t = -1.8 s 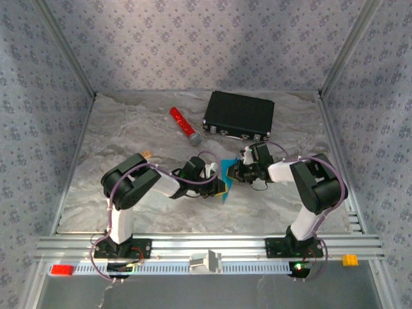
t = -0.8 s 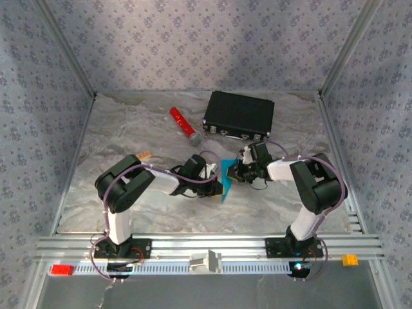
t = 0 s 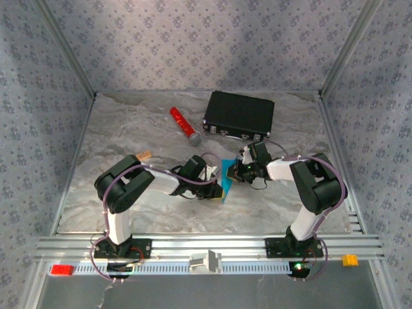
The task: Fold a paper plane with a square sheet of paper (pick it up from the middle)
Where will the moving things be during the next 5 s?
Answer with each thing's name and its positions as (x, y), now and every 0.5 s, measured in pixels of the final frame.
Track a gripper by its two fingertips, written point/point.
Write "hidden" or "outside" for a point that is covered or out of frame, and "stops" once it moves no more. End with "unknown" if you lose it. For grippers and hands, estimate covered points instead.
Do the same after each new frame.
robot's left gripper: (224, 197)/(224, 197) (223, 198)/(223, 198) (218, 202)/(220, 201) (232, 186)/(232, 186) (234, 186)/(235, 186) (231, 190)/(231, 190) (227, 195)/(227, 195) (221, 206)/(221, 206) (225, 193)/(225, 193) (230, 185)/(230, 185) (227, 190)/(228, 190)

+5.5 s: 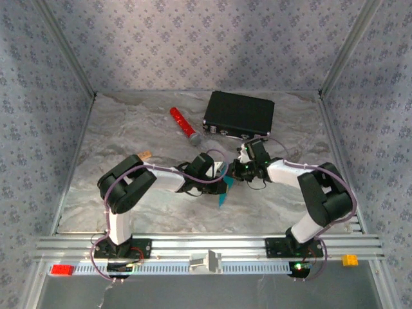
robot's left gripper: (227, 191)/(227, 191) (227, 191)/(227, 191) (227, 191)/(227, 191) (226, 191)/(226, 191) (227, 192)/(227, 192) (227, 192)/(227, 192) (227, 191)/(227, 191) (227, 191)/(227, 191) (230, 190)/(230, 190) (228, 196)/(228, 196) (220, 203)/(220, 203)
robot's right gripper: (225, 174)/(227, 174) (232, 173)/(234, 174) (237, 167)/(238, 168) (241, 163)/(242, 164) (231, 162)/(232, 162) (238, 162)/(240, 163) (233, 160)/(234, 161) (228, 177)/(229, 177) stops

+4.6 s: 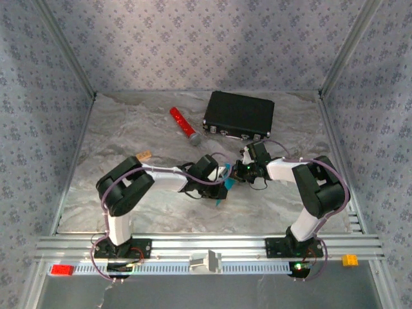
robot's left gripper: (226, 197)/(226, 198) (218, 204)/(218, 204) (217, 196)/(217, 196) (221, 198)/(221, 198) (214, 207)/(214, 207) (217, 195)/(217, 195) (229, 190)/(229, 190) (229, 192)/(229, 192) (230, 192)/(230, 192) (230, 191)/(230, 191) (232, 189)/(232, 189)
robot's right gripper: (229, 176)/(230, 176) (230, 176)/(230, 176) (230, 176)/(231, 176) (231, 175)/(231, 175) (231, 176)/(231, 176) (231, 176)/(231, 176) (230, 176)/(231, 176) (233, 175)/(234, 176) (231, 174)/(231, 174) (245, 165)/(246, 165) (244, 169)/(245, 169)

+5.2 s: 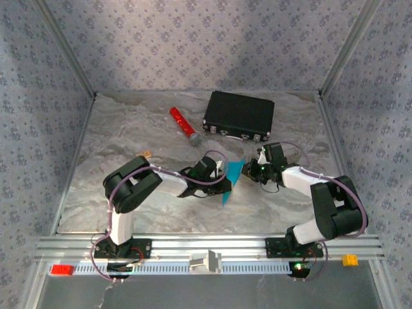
blue folded paper: (232, 178) (230, 178) (229, 178) (229, 178) (229, 178) (229, 178) (229, 178) (230, 178) (229, 178) (218, 176) (199, 172)
robot's left gripper: (231, 188)/(231, 188) (226, 185)/(228, 185) (215, 181)/(218, 180) (217, 187)/(220, 186) (218, 187)/(222, 186) (218, 188)/(222, 187) (219, 188)/(223, 187) (221, 188)/(225, 187) (224, 189)/(226, 189) (213, 177)/(213, 177) (195, 180)/(195, 180)
robot's right gripper: (242, 172)/(243, 173) (239, 175)/(241, 176) (238, 179)/(240, 180) (236, 180)/(239, 181) (236, 183)/(238, 184) (233, 183)/(236, 184) (232, 185)/(234, 187) (232, 186)/(234, 187) (232, 186)/(234, 187) (238, 181)/(240, 183) (234, 182)/(236, 183)

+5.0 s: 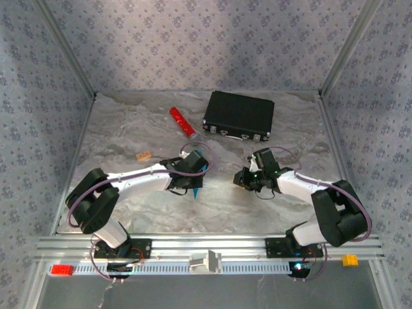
blue folded paper: (198, 171) (198, 174) (199, 175) (200, 176) (204, 176) stops
robot's left gripper: (195, 181)/(195, 181) (196, 185)/(196, 185) (196, 186)/(198, 186) (197, 188)/(199, 188) (199, 188)/(203, 188) (199, 188)/(204, 189) (200, 188)/(206, 189) (200, 188)/(207, 188) (200, 184)/(209, 184) (158, 160)/(177, 158) (103, 161)/(127, 154)
robot's right gripper: (234, 182)/(236, 183) (233, 182)/(235, 184) (233, 183)/(235, 184) (233, 183)/(235, 184) (233, 183)/(235, 184) (235, 181)/(237, 182) (235, 181)/(238, 182) (236, 180)/(238, 181) (239, 178)/(242, 180) (262, 148)/(279, 152) (276, 151)/(296, 151)

